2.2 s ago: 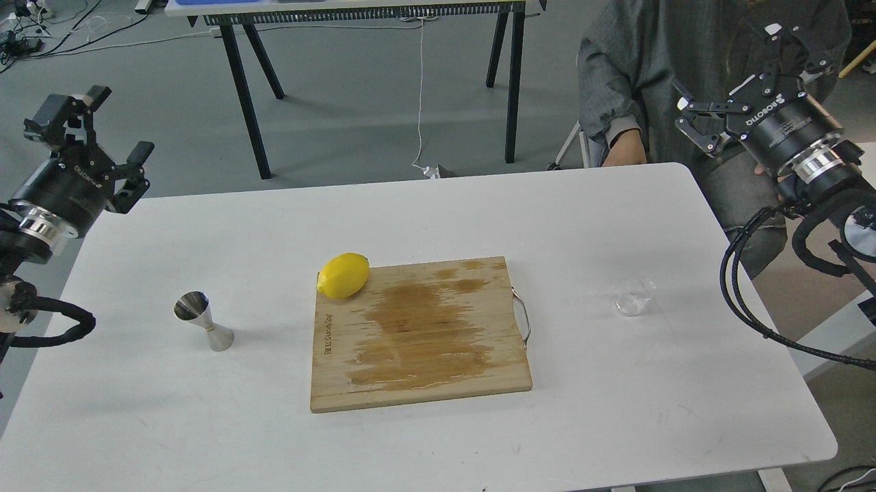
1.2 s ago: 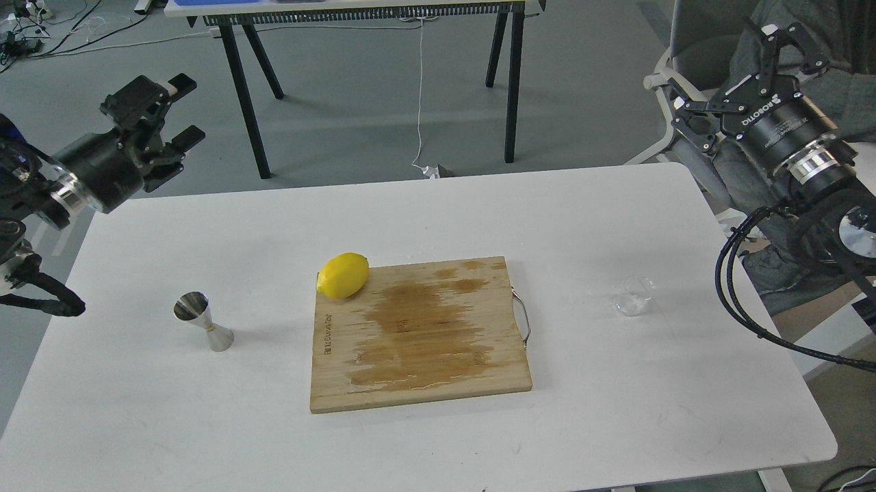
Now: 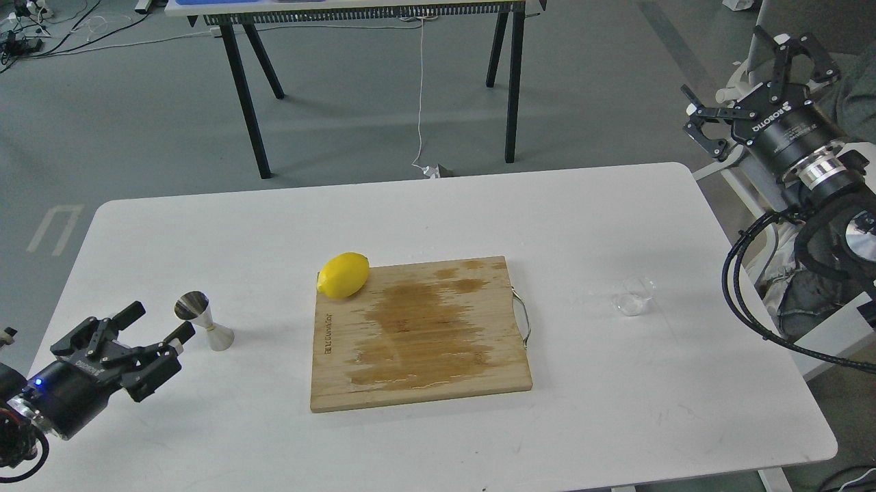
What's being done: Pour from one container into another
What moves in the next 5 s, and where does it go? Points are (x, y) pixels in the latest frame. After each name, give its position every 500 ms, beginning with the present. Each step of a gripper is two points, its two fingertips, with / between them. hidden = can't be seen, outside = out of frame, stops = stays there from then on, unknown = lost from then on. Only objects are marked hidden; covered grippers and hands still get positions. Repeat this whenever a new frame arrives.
steel jigger: (204, 321) (204, 321) (204, 321) (204, 321) (203, 319) (211, 280) (279, 219) (421, 259) (421, 292) (411, 304) (420, 306)
left gripper: (140, 307)/(190, 329) (163, 330)/(211, 344) (180, 329)/(229, 337) (186, 315)/(236, 316) (194, 313)/(232, 309) (206, 278)/(232, 273) (272, 220)/(303, 215) (411, 259)/(444, 260) (409, 290)/(442, 295) (399, 303)/(432, 307) (407, 302)/(442, 308)
right gripper: (683, 87)/(756, 29) (686, 85)/(758, 25) (688, 83)/(761, 22) (691, 82)/(764, 21) (699, 78)/(772, 17) (702, 78)/(777, 17) (710, 70)/(789, 12) (715, 55)/(799, 2) (714, 39)/(801, 0) (715, 40)/(801, 0) (699, 67)/(776, 21)

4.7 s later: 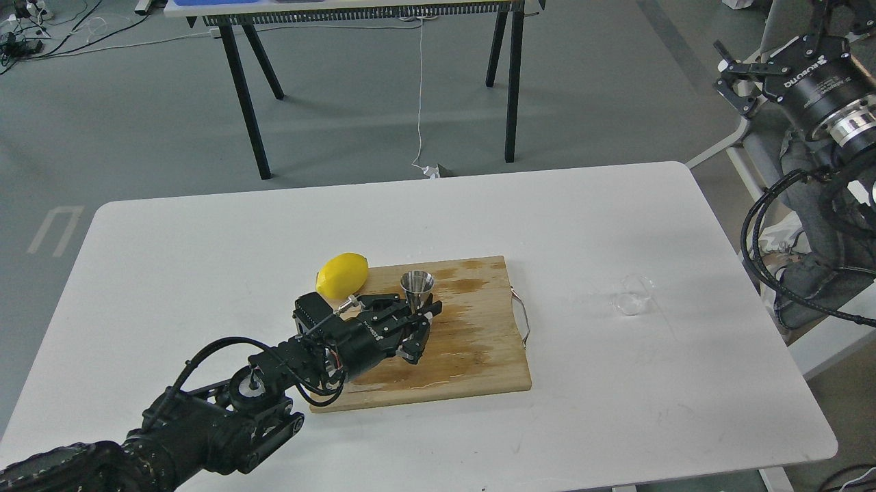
steel jigger: (418, 303) (422, 308) (426, 313) (431, 321) stops
left gripper: (405, 303)/(438, 307) (409, 301)/(446, 308) (412, 298)/(455, 309) (412, 292)/(460, 316) (417, 294)/(459, 331) (412, 310)/(457, 343) (406, 310)/(445, 345) (381, 310)/(416, 346) (288, 254)/(326, 268) (238, 201)/(251, 207) (174, 127)/(184, 178)
right gripper: (716, 42)/(801, 0) (683, 92)/(753, 42) (653, 138)/(708, 80) (656, 134)/(710, 78) (657, 134)/(712, 78) (657, 133)/(713, 77) (659, 131)/(715, 75) (662, 131)/(718, 75) (667, 125)/(725, 69) (654, 120)/(713, 62) (629, 125)/(679, 75)

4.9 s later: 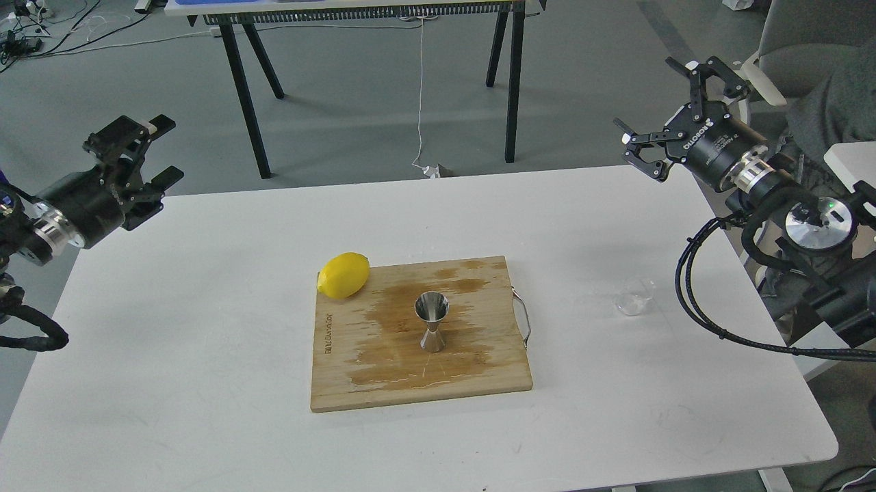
small clear glass beaker: (634, 297) (634, 297) (634, 297) (634, 297) (634, 297) (634, 297) (634, 297) (633, 296) (632, 294) (597, 270) (513, 232)
left gripper: (170, 123)/(179, 174) (193, 148)/(204, 197) (204, 167)/(212, 214) (205, 173)/(212, 221) (205, 177)/(212, 225) (206, 180)/(213, 227) (206, 183)/(213, 230) (206, 185)/(213, 232) (205, 188)/(211, 235) (205, 192)/(212, 240) (209, 202)/(216, 250)
right gripper: (615, 120)/(668, 59) (695, 145)/(732, 150) (667, 267)/(721, 251) (645, 303)/(697, 285) (624, 318)/(673, 299) (618, 310)/(666, 292) (612, 302)/(658, 284) (609, 298)/(649, 282) (611, 297)/(644, 282) (584, 278)/(608, 254) (513, 253)/(520, 207)

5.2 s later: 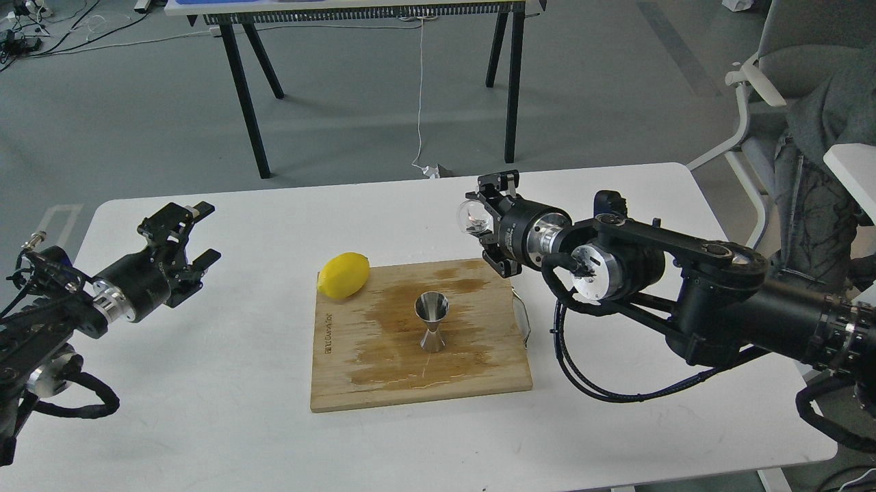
small clear glass beaker: (478, 216) (457, 231) (437, 245) (423, 261) (423, 265) (420, 269) (416, 272) (411, 274) (411, 276) (419, 263) (512, 141)
left gripper: (211, 206)/(218, 254) (220, 209)/(228, 257) (230, 212)/(238, 259) stops
right gripper: (483, 242)/(483, 187) (452, 243)/(465, 204) (421, 244)/(447, 221) (403, 257)/(434, 243) (407, 266)/(431, 257) (404, 275)/(430, 265) (399, 279)/(426, 267) (394, 283)/(423, 270) (394, 285)/(423, 272) (403, 272)/(431, 258) (510, 165)/(528, 117)

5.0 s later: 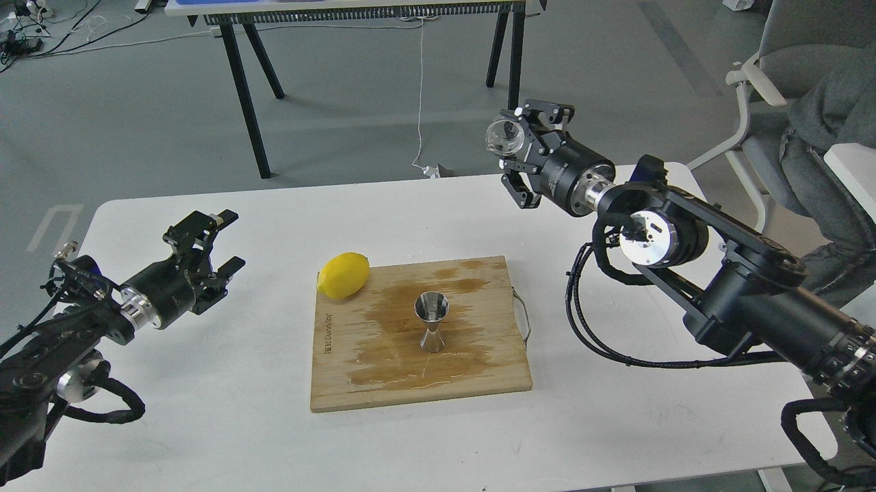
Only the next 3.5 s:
small clear glass beaker: (506, 138) (635, 211) (657, 249) (646, 265) (638, 277) stops
right gripper: (505, 163)/(523, 113) (619, 217)/(651, 197) (636, 252)/(672, 241) (626, 267)/(662, 256) (619, 279)/(654, 269) (614, 279)/(656, 269) (607, 268)/(661, 258) (604, 246)/(665, 232)

